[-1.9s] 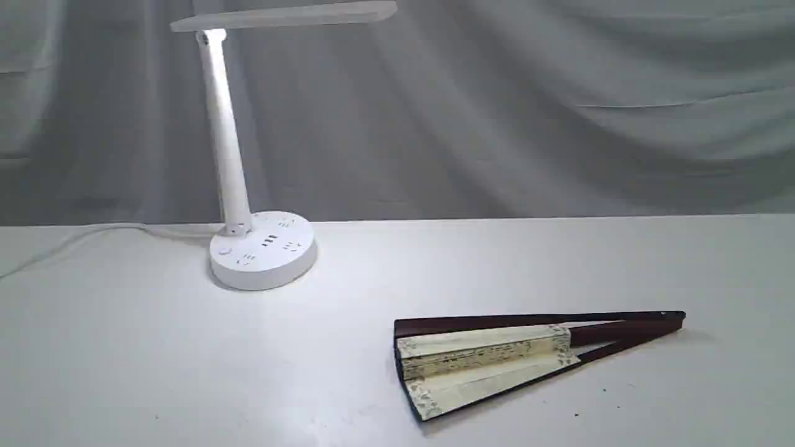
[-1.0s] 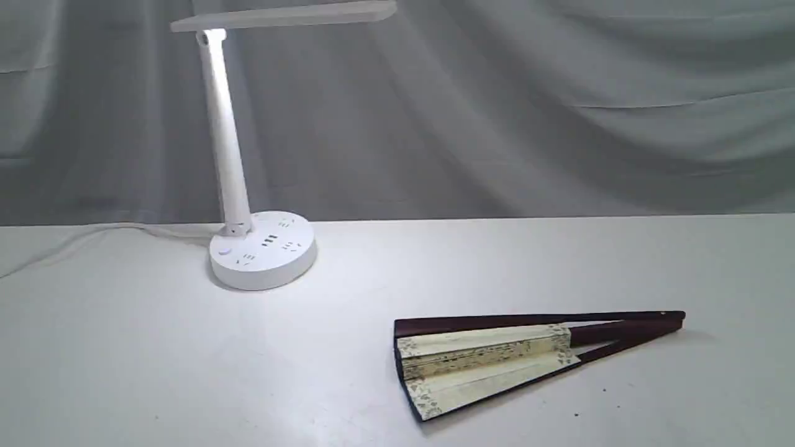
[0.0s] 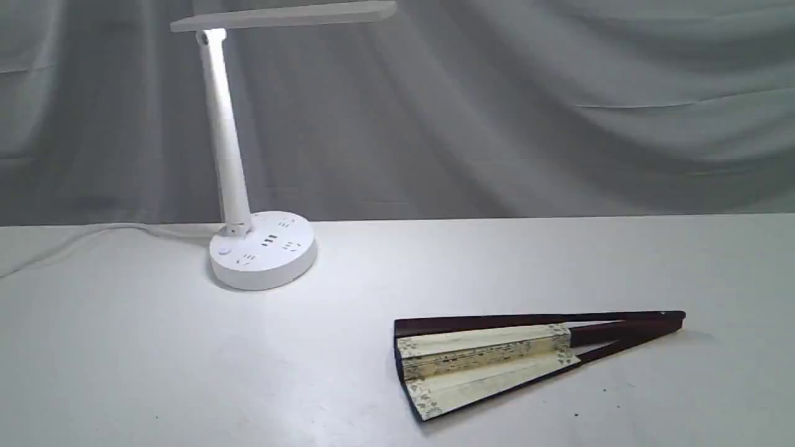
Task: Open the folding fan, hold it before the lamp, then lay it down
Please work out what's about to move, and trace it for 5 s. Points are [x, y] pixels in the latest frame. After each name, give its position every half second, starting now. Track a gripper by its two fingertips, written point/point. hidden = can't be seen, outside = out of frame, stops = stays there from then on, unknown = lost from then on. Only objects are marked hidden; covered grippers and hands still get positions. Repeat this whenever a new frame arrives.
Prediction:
robot's left gripper: outside outside outside outside [69, 291]/[93, 287] [135, 353]/[165, 350] [183, 413]/[212, 405] [187, 409]/[216, 401] stops
robot's right gripper: outside outside outside outside [750, 276]/[778, 279] [614, 268]/[652, 269] [537, 304]/[564, 293] [501, 338]/[511, 311] [485, 359]/[494, 330] [475, 344]/[509, 336] [448, 335]/[487, 343]

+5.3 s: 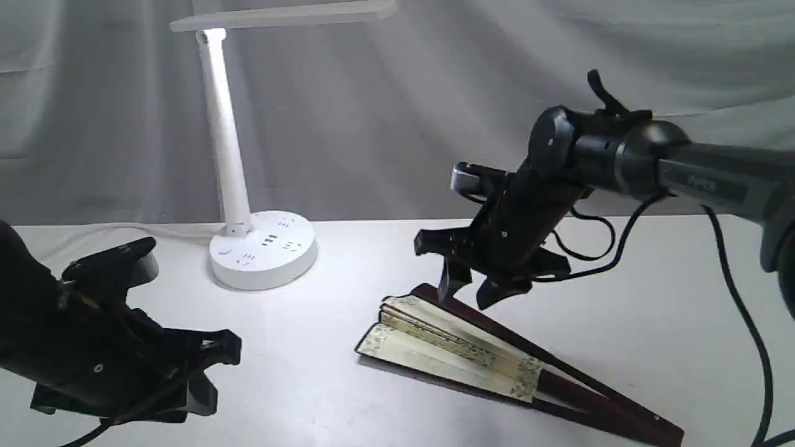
paper folding fan: [503, 365] [503, 365] [503, 365] [486, 361] [460, 339] [443, 319] [444, 327] [463, 337] [474, 329] [475, 314] [476, 299]
robot's left gripper: [190, 409]/[219, 401] [198, 424]/[227, 413] [205, 424]/[233, 412] [207, 423]/[236, 410] [208, 405]/[235, 400] [208, 403]/[235, 399] [209, 427]/[236, 425] [268, 398]/[293, 411] [266, 273]/[292, 279] [295, 304]/[319, 301] [312, 331]/[342, 305]
robot's right gripper: [439, 297]/[477, 303] [511, 294]/[544, 299] [509, 339]/[539, 344] [490, 350]/[510, 356] [475, 336]/[481, 339] [455, 300]/[458, 304] [466, 315]/[468, 319] [498, 331]/[500, 336] [500, 303]/[502, 309] [501, 296]/[502, 302] [501, 296]/[502, 302]

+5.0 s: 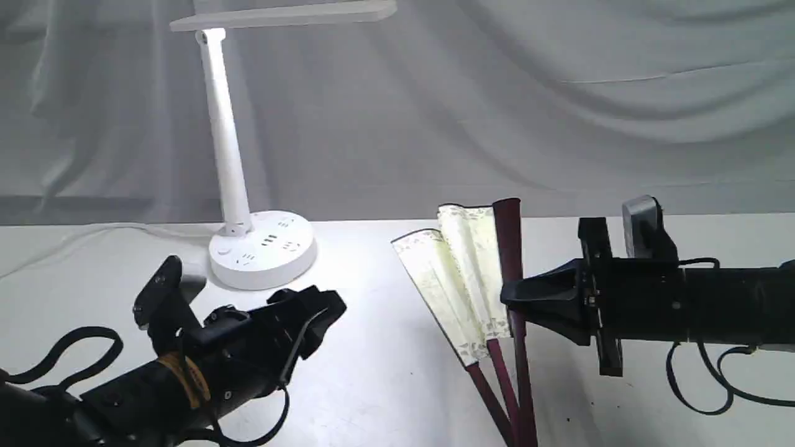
paper folding fan: [476, 299] [475, 301] [475, 303] [475, 298] [477, 293] [479, 284] [496, 278] [520, 262] [535, 247] [547, 238] [559, 228]
robot's left gripper: [312, 331]/[342, 305] [397, 350]/[413, 307] [436, 339]/[438, 291] [451, 307]/[449, 274] [446, 284]/[445, 279] [436, 272]/[436, 270] [423, 254]/[422, 252] [413, 251]/[413, 249] [415, 249]/[415, 247] [410, 252]/[409, 249] [403, 254]/[402, 252]
robot's right gripper: [501, 296]/[502, 302] [501, 296]/[502, 302] [501, 299]/[502, 304] [501, 300]/[502, 306] [500, 290]/[502, 295] [502, 274]/[503, 279] [550, 277]/[550, 283] [614, 269]/[614, 275] [679, 262]/[679, 268] [750, 264]/[749, 270] [755, 265]/[754, 271]

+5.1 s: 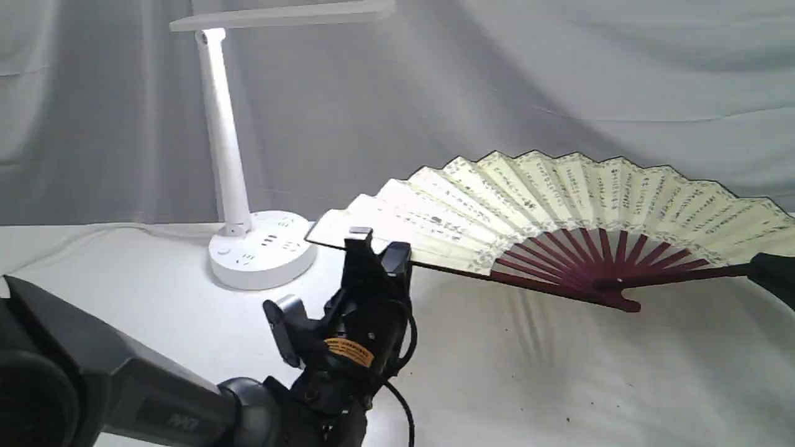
paper folding fan: [562, 226] [547, 219] [461, 233] [384, 229] [344, 157] [338, 124] [338, 106] stops
robot's left gripper: [401, 250]/[401, 248] [378, 244]/[378, 241] [286, 285]/[285, 282] [212, 289]/[211, 287] [160, 217]/[158, 215] [156, 196]/[154, 194] [148, 179]/[146, 176] [143, 170]/[141, 168] stops
robot's right gripper: [755, 265]/[754, 271] [727, 259]/[726, 266] [631, 267]/[630, 273] [566, 235]/[566, 241] [537, 136]/[537, 143] [539, 108]/[538, 115] [542, 89]/[541, 97] [543, 84]/[542, 91] stops

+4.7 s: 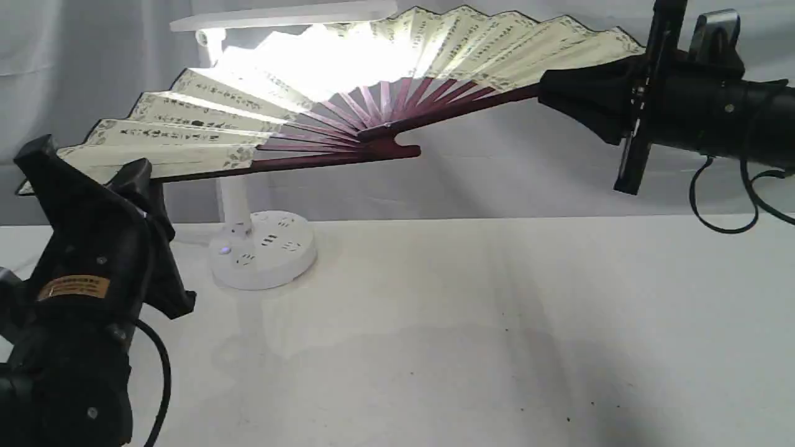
paper folding fan: [337, 101] [337, 101] [340, 114] [364, 176] [428, 241] [476, 273] [518, 296] [525, 307] [532, 320] [537, 332] [540, 338]
robot's left gripper: [143, 170]/[141, 168] [143, 171]/[141, 168] [155, 180]/[152, 177] [194, 218]/[192, 213] [252, 266]/[250, 261] [310, 311]/[309, 307] [347, 319]/[346, 315] [355, 339]/[350, 315] [365, 359]/[356, 307] [367, 367]/[372, 313] [317, 386]/[342, 333]
robot's right gripper: [543, 84]/[542, 91] [542, 85]/[542, 93] [542, 100]/[541, 107] [567, 180]/[566, 187] [614, 242]/[613, 248] [662, 284]/[661, 291] [682, 306]/[683, 312] [687, 317]/[688, 323] [688, 316]/[696, 345] [692, 312]/[710, 366] [695, 349]/[722, 405]

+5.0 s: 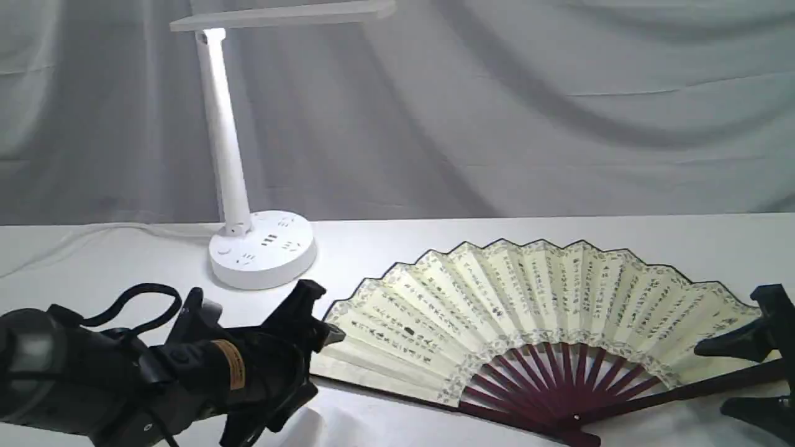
robot's left gripper: [317, 386]/[342, 333] [256, 365]/[289, 342] [118, 338]/[118, 338] [0, 418]/[0, 418] [7, 423]/[7, 423] [7, 423]/[7, 423] outside outside outside outside outside
robot's right gripper: [695, 349]/[722, 405] [693, 373]/[728, 423] [683, 332]/[724, 351] [767, 375]/outside outside [775, 416]/[775, 416] outside outside outside outside outside

